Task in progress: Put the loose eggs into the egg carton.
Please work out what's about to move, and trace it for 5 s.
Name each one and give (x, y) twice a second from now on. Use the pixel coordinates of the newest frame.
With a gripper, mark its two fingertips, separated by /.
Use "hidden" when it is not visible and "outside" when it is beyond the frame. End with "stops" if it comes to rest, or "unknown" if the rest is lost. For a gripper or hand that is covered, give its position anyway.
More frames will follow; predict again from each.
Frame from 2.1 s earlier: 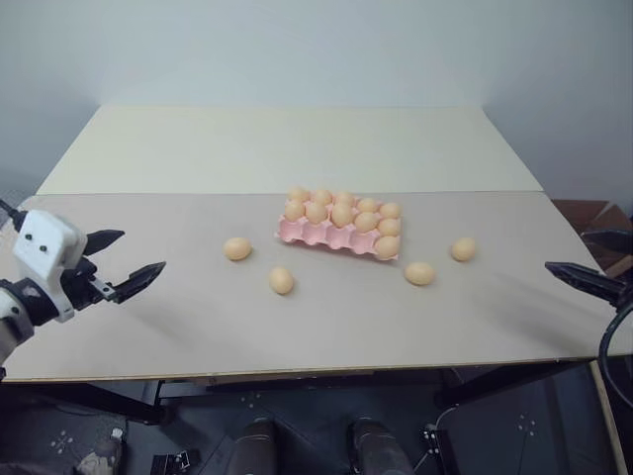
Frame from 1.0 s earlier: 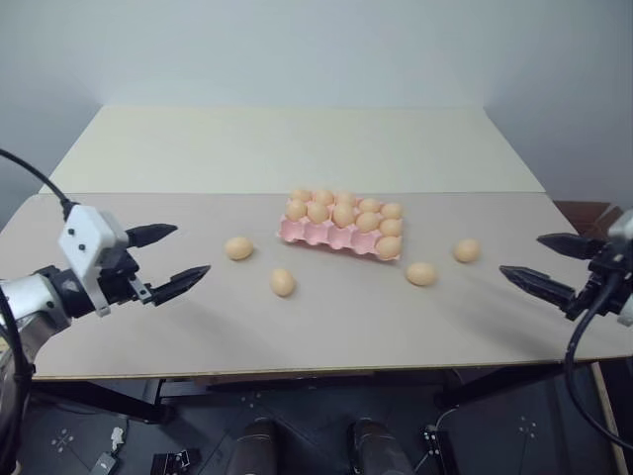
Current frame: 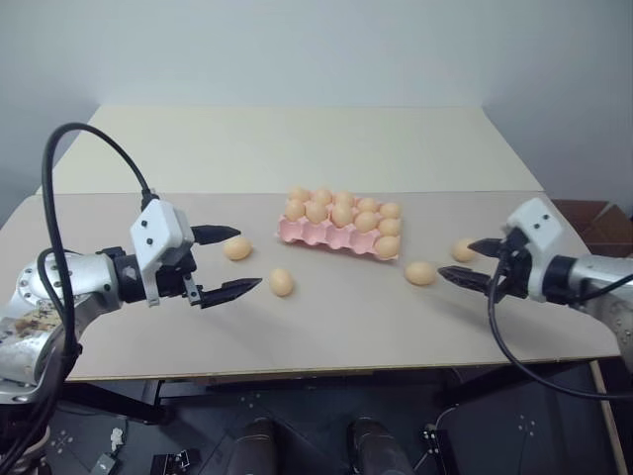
light brown egg: (420, 273) (420, 273) (420, 273) (405, 264) (382, 249) (359, 235) (364, 240) stops
left gripper: (241, 233)/(263, 279) (238, 237)/(256, 284) (236, 245)/(254, 292) (230, 251)/(249, 297) (223, 254)/(243, 300) (217, 256)/(237, 302) (225, 249)/(246, 294) (280, 239)/(297, 291) (308, 240)/(321, 293) (319, 242)/(330, 295) (315, 247)/(327, 298)
right gripper: (467, 245)/(437, 270) (434, 255)/(408, 282) (427, 260)/(405, 282) (411, 253)/(391, 271) (388, 239)/(367, 255) (366, 225)/(344, 238) (390, 197)/(356, 221) (494, 224)/(448, 246) (508, 262)/(460, 275) (499, 285)/(450, 287) (485, 291)/(435, 290)

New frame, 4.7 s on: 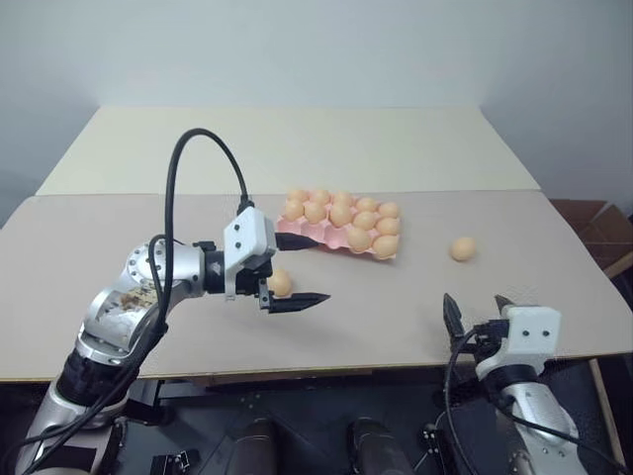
light brown egg: (465, 249) (465, 249) (465, 249) (465, 249) hidden hidden hidden hidden (448, 237) (450, 236) (457, 235)
left gripper: (319, 244)/(330, 296) (312, 249)/(324, 299) (323, 244)/(334, 295) (334, 239)/(344, 292) (334, 240)/(344, 292) (331, 244)/(342, 295) (328, 247)/(339, 297) (327, 247)/(339, 297) (327, 247)/(339, 297) (324, 246)/(336, 296) (319, 244)/(331, 294)
right gripper: (496, 295)/(446, 293) (478, 288)/(427, 288) (483, 262)/(437, 263) (488, 236)/(446, 238) (486, 228)/(446, 229) (484, 224)/(443, 226) (481, 220)/(441, 222) (477, 225)/(436, 228) (473, 231)/(433, 235) (471, 233)/(431, 239) (475, 232)/(436, 238)

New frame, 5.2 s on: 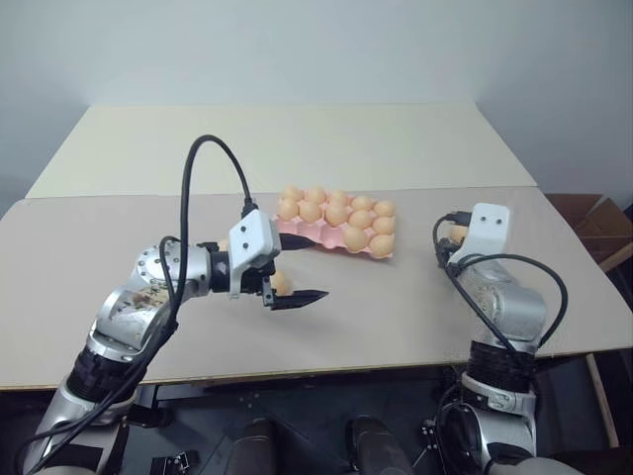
light brown egg: (460, 235) (453, 235) (459, 228) (458, 218) hidden (444, 220) (417, 222) (403, 225) (408, 229) (412, 234) (373, 225)
left gripper: (316, 243)/(329, 293) (315, 245)/(329, 294) (315, 245)/(327, 294) (311, 243)/(324, 293) (309, 242)/(322, 292) (305, 239)/(320, 288) (294, 241)/(310, 288) (292, 239)/(307, 286) (291, 239)/(307, 286) (291, 238)/(307, 286) (254, 253)/(273, 297)
right gripper: (479, 232)/(440, 237) (479, 230)/(439, 236) (473, 218)/(434, 223) (469, 209)/(432, 214) (469, 210)/(438, 215) (470, 200)/(432, 206) (467, 195)/(437, 197) (439, 203)/(404, 206) (432, 215)/(403, 214) (427, 226)/(404, 222) (387, 215)/(361, 216)

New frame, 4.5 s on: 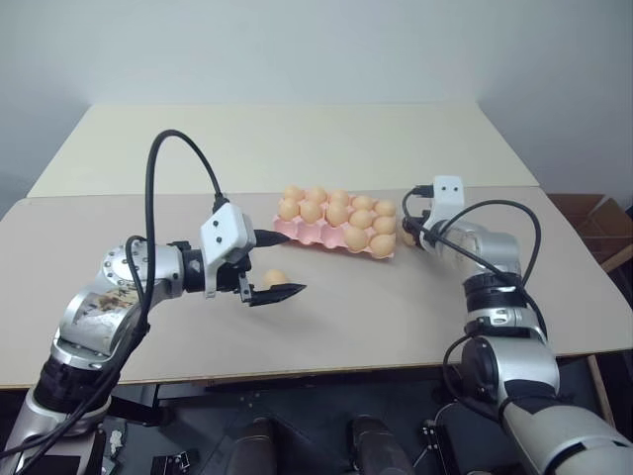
light brown egg: (412, 234) (373, 225) (334, 217) (330, 229) (330, 232) (331, 234) (337, 234) (342, 234) stops
light brown egg: (276, 283) (276, 283) (276, 283) (276, 283) (276, 283) (276, 283) (281, 281) (285, 281) (288, 280) (293, 282) (305, 228)
left gripper: (291, 238)/(307, 286) (254, 253)/(273, 297) (218, 268)/(239, 309) (219, 270)/(242, 311) (219, 267)/(243, 308) (200, 273)/(231, 307) (232, 310)/(265, 338) (260, 283)/(298, 305) (272, 268)/(312, 289) (283, 269)/(312, 284) (295, 220)/(320, 232)
right gripper: (427, 226)/(404, 222) (387, 215)/(361, 216) (346, 205)/(318, 210) (343, 218)/(312, 228) (348, 204)/(305, 213) (383, 222)/(348, 253) (417, 287)/(399, 336) (413, 287)/(395, 338) (407, 288)/(389, 341) (403, 285)/(386, 339) (405, 248)/(378, 292)

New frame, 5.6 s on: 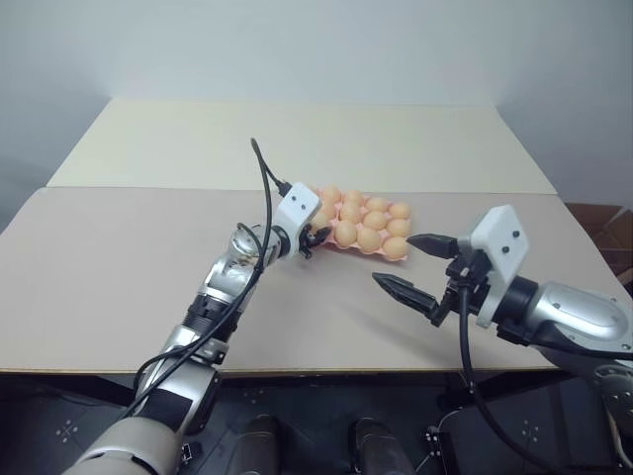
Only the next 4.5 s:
light brown egg: hidden hidden (242, 247) (241, 247) (241, 249) (255, 238) (285, 216) (298, 224) stops
left gripper: (308, 217)/(331, 229) (283, 194)/(320, 211) (229, 218)/(260, 240) (232, 231)/(260, 255) (235, 237)/(261, 259) (249, 228)/(273, 246) (277, 205)/(300, 221) (289, 213)/(312, 229) (282, 203)/(313, 221) (212, 211)/(250, 228)
right gripper: (405, 239)/(372, 274) (404, 238)/(370, 274) (376, 259)/(350, 302) (366, 268)/(346, 317) (368, 265)/(349, 315) (374, 257)/(353, 306) (385, 247)/(363, 294) (391, 246)/(368, 292) (393, 244)/(368, 290) (405, 241)/(372, 276)

